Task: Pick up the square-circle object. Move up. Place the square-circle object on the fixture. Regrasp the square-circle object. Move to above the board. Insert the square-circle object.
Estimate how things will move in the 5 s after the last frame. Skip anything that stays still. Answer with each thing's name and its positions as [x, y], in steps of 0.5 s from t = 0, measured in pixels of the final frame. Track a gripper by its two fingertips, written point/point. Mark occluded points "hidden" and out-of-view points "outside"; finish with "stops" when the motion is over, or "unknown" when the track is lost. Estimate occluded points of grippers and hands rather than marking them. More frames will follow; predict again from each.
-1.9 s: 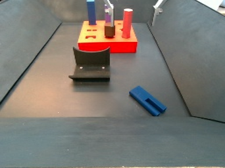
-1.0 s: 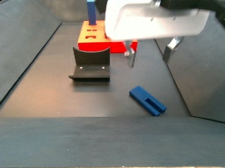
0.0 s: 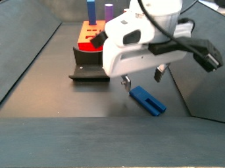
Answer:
blue two-pronged square-circle object: [148, 101] [148, 101] [149, 100] [151, 99] [153, 96] [154, 93] [155, 89] [156, 82] [158, 76] [161, 68] [164, 61]
gripper: [129, 89]/[155, 81] [131, 98]/[155, 89] [134, 99]/[157, 90] [140, 96]/[150, 92] [138, 95]/[149, 91] [138, 94]/[149, 90] [140, 85]/[151, 81] [141, 78]/[152, 74] [142, 72]/[154, 68] [143, 66]/[155, 63] [145, 58]/[158, 55]

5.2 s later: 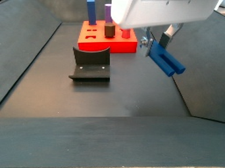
blue two-pronged square-circle object: [165, 58] [151, 41] [138, 24] [123, 14] [110, 12] [99, 20] [91, 20] [91, 34] [91, 47] [91, 60] [91, 60]
gripper: [146, 54]/[159, 51] [148, 40]/[161, 38] [128, 21]/[143, 21] [112, 12]/[127, 12] [101, 9]/[116, 9] [91, 16]/[105, 17] [84, 15]/[98, 15] [85, 21]/[98, 21] [86, 43]/[97, 42] [86, 55]/[97, 55] [78, 54]/[103, 53]

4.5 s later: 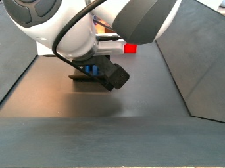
gripper: [86, 55]/[97, 55] [78, 54]/[103, 53] [75, 38]/[102, 37] [73, 23]/[102, 21] [74, 5]/[103, 3] [74, 7]/[103, 3] [73, 8]/[103, 4] [73, 7]/[104, 4] [73, 5]/[105, 3] [73, 4]/[105, 2] [77, 24]/[107, 21]

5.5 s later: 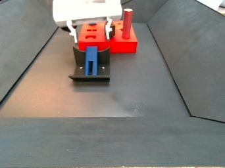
blue two-pronged square-circle object: [91, 60] [92, 60] [92, 52] [92, 38] [91, 17] [92, 1] hidden hidden hidden hidden hidden
gripper: [80, 44]/[107, 41] [80, 57]/[105, 54] [87, 55]/[98, 54] [86, 36]/[99, 36] [85, 15]/[99, 15] outside outside outside outside outside outside

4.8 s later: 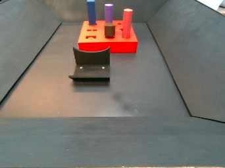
blue two-pronged square-circle object: hidden hidden hidden hidden [120, 8] [121, 9] [122, 11] [122, 12] [123, 12] [123, 15] [123, 19]
gripper: outside outside outside outside [116, 7]/[124, 7] [116, 8]/[124, 8] [117, 10]/[125, 10] [118, 10]/[126, 10] [118, 10]/[126, 10] [119, 11]/[127, 11] [119, 18]/[127, 18]

